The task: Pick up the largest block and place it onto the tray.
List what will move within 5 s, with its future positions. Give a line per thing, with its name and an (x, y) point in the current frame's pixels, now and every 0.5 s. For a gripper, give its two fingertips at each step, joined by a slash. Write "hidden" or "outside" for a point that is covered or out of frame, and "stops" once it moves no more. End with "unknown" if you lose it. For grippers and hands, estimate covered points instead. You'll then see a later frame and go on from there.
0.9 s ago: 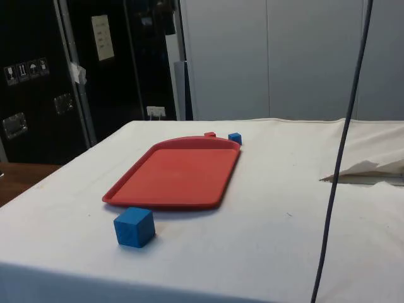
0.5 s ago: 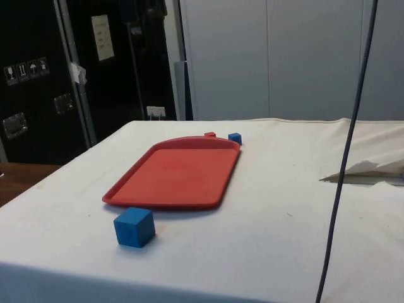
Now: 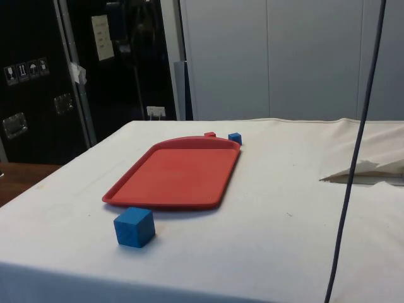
large blue cube: (134, 227) (134, 227) (134, 227) (134, 227) (134, 227) (134, 227) (134, 227) (133, 226) (131, 207) (130, 177) (136, 157)
black robot gripper: (128, 66)/(150, 60) (121, 99)/(144, 86) (113, 128)/(139, 111) (113, 163)/(139, 141) (115, 199)/(140, 173) (117, 222)/(143, 193) (121, 241)/(143, 211) (125, 239)/(140, 215) (122, 219)/(137, 196) (120, 188)/(136, 168) (127, 167)/(142, 149)

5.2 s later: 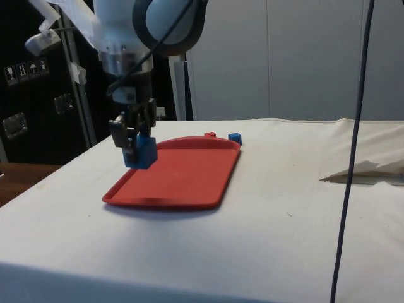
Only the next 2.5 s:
large blue cube: (140, 152) (152, 157) (164, 162) (175, 167) stops
black robot gripper: (132, 161)/(146, 144) (144, 165)/(157, 149) (157, 169)/(169, 155) (169, 172)/(180, 160) (165, 163)/(178, 149) (161, 156)/(177, 140)

